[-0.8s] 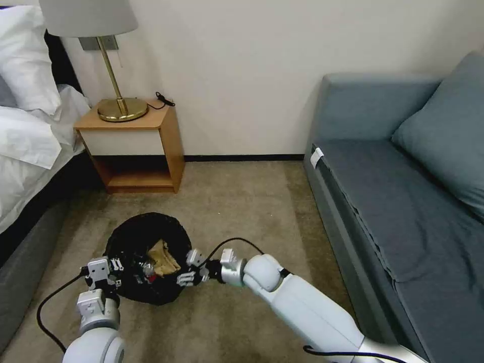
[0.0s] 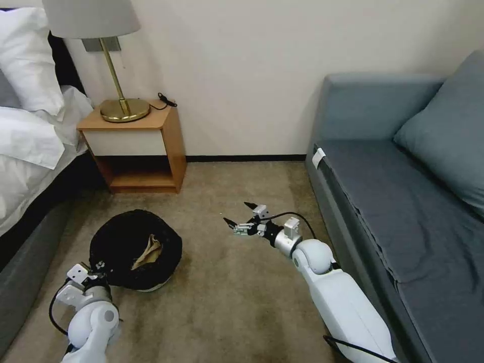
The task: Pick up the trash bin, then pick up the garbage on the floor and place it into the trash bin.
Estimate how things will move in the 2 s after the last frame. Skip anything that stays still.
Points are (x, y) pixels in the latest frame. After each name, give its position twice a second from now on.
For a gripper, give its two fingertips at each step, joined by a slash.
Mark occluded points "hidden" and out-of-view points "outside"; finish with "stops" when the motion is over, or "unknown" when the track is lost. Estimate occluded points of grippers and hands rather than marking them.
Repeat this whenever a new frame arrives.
robot's left gripper: (101, 264)/(102, 263) (81, 269)/(100, 255) (58, 243)/(97, 227) (117, 211)/(155, 214) (128, 215)/(163, 219)
robot's right gripper: (244, 203)/(224, 219) (269, 201)/(248, 212) (294, 197)/(272, 203) (309, 203)/(287, 200) (304, 201)/(283, 196)

